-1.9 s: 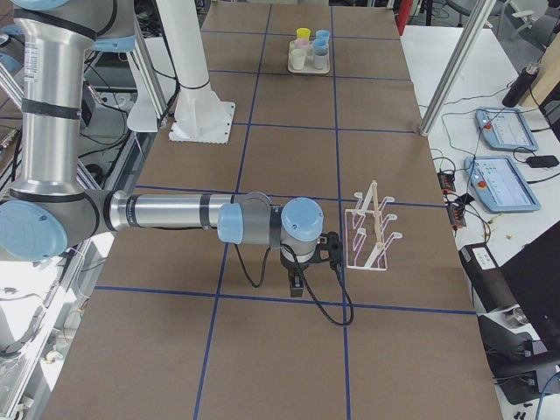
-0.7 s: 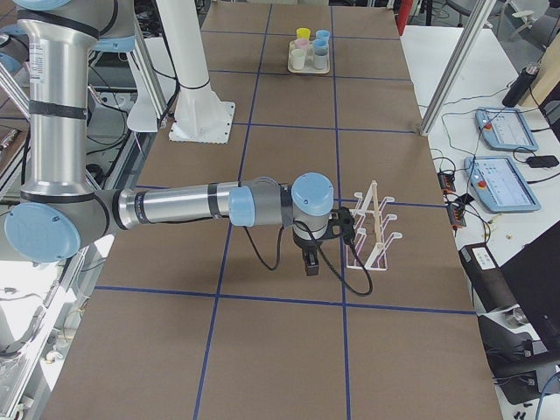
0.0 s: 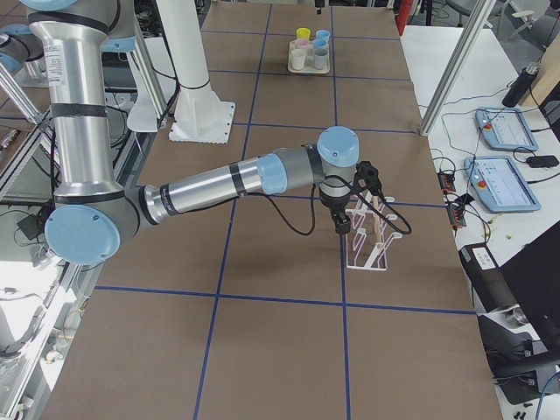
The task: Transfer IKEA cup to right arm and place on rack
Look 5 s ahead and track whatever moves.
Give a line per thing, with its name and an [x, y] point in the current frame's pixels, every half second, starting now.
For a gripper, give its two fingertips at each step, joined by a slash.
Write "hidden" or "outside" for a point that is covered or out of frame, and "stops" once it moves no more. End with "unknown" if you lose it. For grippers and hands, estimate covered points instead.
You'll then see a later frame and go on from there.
light blue cup: [323, 38] [323, 38] [323, 38] [323, 38] [323, 38] [328, 30] [337, 17] [346, 13] [355, 17] [363, 21] [360, 23]
robot's left gripper: [322, 7]/[319, 14] [321, 21]/[319, 26] [323, 25]/[321, 30] [322, 31]/[320, 35] [320, 35]/[319, 37] [324, 25]/[324, 25] [333, 10]/[333, 10] outside outside/[359, 0] [358, 14]/[359, 14] [354, 24]/[354, 24]
robot's right gripper: [328, 203]/[339, 230] [334, 193]/[344, 219] [335, 190]/[344, 216] [336, 188]/[345, 214] [337, 187]/[345, 214] [337, 186]/[346, 212] [339, 182]/[346, 208] [350, 161]/[356, 187] [359, 133]/[363, 157] [363, 102]/[362, 124] [362, 65]/[357, 90]

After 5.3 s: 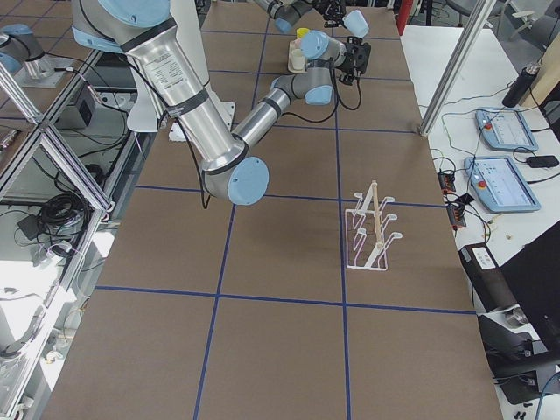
light blue cup: [356, 24] [354, 28] [353, 32] [351, 35] [349, 37] [347, 38] [347, 39] [349, 39] [356, 51] [370, 90] [384, 128]
robot's left gripper: [347, 27]/[348, 27] [341, 37]/[342, 36] [341, 38]/[341, 38] [340, 38]/[340, 37] [338, 40]/[338, 40] [336, 43]/[336, 42] [335, 42]/[335, 42] [330, 44]/[336, 35] [324, 46]/[337, 25] [321, 46]/[331, 26] [322, 43]/[331, 27]
robot's right gripper: [362, 52]/[356, 77] [355, 31]/[349, 56] [350, 26]/[344, 50] [350, 27]/[345, 52] [351, 26]/[346, 51] [351, 26]/[346, 51] [352, 28]/[346, 51] [353, 30]/[348, 49] [360, 30]/[355, 49] [383, 52]/[378, 72] [387, 113]/[387, 133]

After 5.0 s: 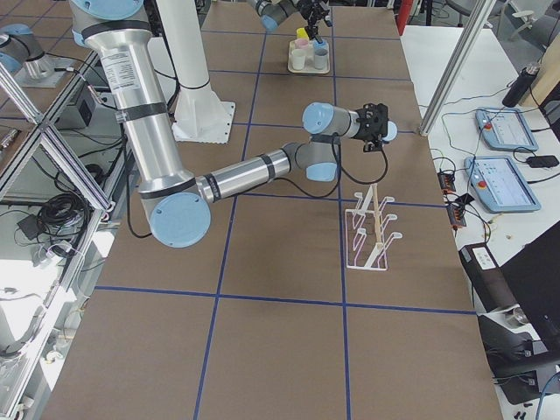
light blue cup: [385, 131] [377, 160] [370, 190] [365, 211] [364, 215] [363, 219] [364, 222] [363, 225] [361, 227] [359, 230] [359, 231]
robot's left gripper: [322, 43]/[330, 27] [316, 39]/[324, 25] [311, 34]/[316, 24] stops
robot's right gripper: [387, 117]/[387, 137] [383, 156]/[385, 177] [371, 188]/[376, 206] [367, 201]/[372, 217] [364, 205]/[369, 220] [369, 209]/[374, 224] [370, 214]/[375, 229] [366, 216]/[371, 231] [364, 219]/[369, 234] stops

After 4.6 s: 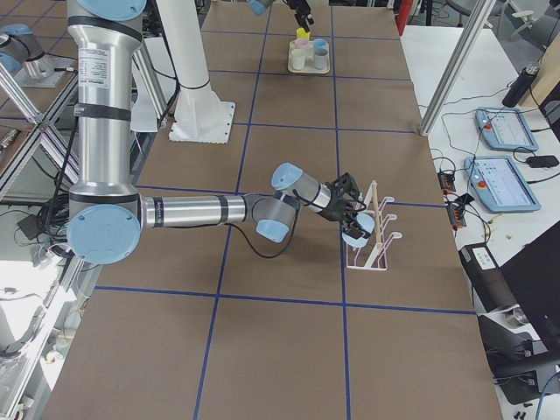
robot's left gripper: [308, 31]/[312, 24] [308, 32]/[312, 24] [308, 32]/[312, 24] [308, 31]/[312, 24] [309, 29]/[312, 22] [311, 16]/[312, 16] [310, 16]/[309, 22] [318, 22]/[315, 30] [321, 26]/[317, 34] [324, 30]/[321, 38] [325, 33]/[322, 39]
robot's right gripper: [363, 221]/[369, 236] [363, 223]/[369, 237] [363, 225]/[368, 239] [361, 222]/[368, 242] [363, 214]/[371, 235] [357, 198]/[367, 222] [355, 171]/[362, 197] [370, 138]/[373, 165] [375, 121]/[377, 148] stops

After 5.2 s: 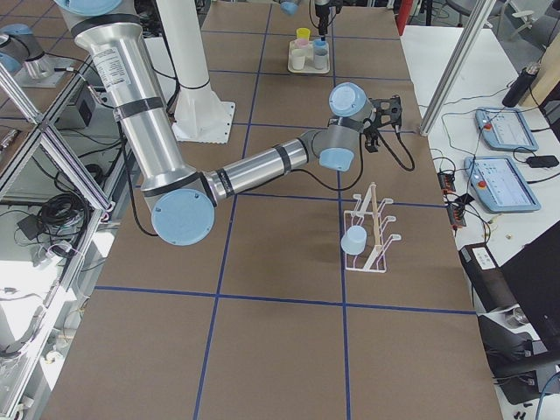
light blue cup: [320, 47] [320, 47] [320, 47] [320, 47] [323, 37] [329, 28] [340, 33] [350, 38] [357, 40] [352, 37] [348, 38]
robot's left gripper: [325, 33]/[322, 40] [324, 34]/[322, 41] [322, 37]/[319, 43] [321, 41]/[319, 45] [319, 40]/[319, 40] [330, 13]/[330, 13] outside [354, 24]/[354, 24] [350, 42]/[350, 42] [344, 42]/[344, 42] [335, 42]/[336, 41]
robot's right gripper: [376, 118]/[377, 144] [377, 119]/[378, 145] [377, 119]/[378, 145] [377, 118]/[378, 145] [377, 117]/[378, 144] [377, 115]/[378, 142] [370, 113]/[372, 139] [370, 98]/[370, 123] [365, 73]/[362, 98] [356, 55]/[351, 80] [350, 42]/[344, 67]

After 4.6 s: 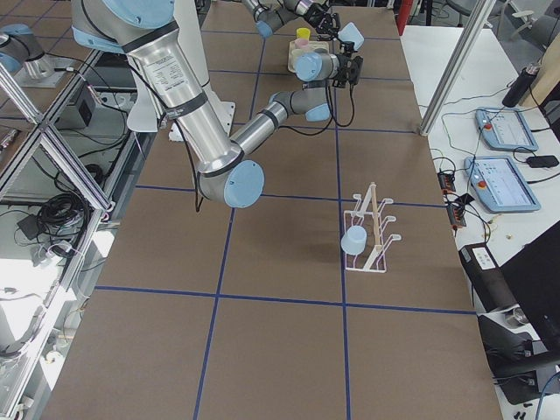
light blue cup: [351, 37] [348, 38] [345, 39] [342, 40] [340, 41] [338, 42] [337, 43] [336, 42] [335, 41] [338, 40] [368, 60]
robot's left gripper: [343, 41]/[343, 41] [335, 42]/[335, 41] [334, 42]/[334, 42] [331, 45]/[331, 44] [327, 48]/[328, 48] [326, 50]/[326, 50] [325, 51]/[326, 50] [324, 51]/[325, 50] [319, 56]/[325, 46] [313, 59]/[326, 38] [313, 56]/[326, 35]
robot's right gripper: [355, 52]/[349, 77] [349, 40]/[343, 65] [346, 34]/[340, 58] [344, 34]/[339, 58] [342, 34]/[337, 59] [341, 34]/[336, 57] [341, 35]/[336, 57] [342, 35]/[337, 56] [343, 36]/[339, 54] [346, 36]/[341, 54] [376, 50]/[371, 69]

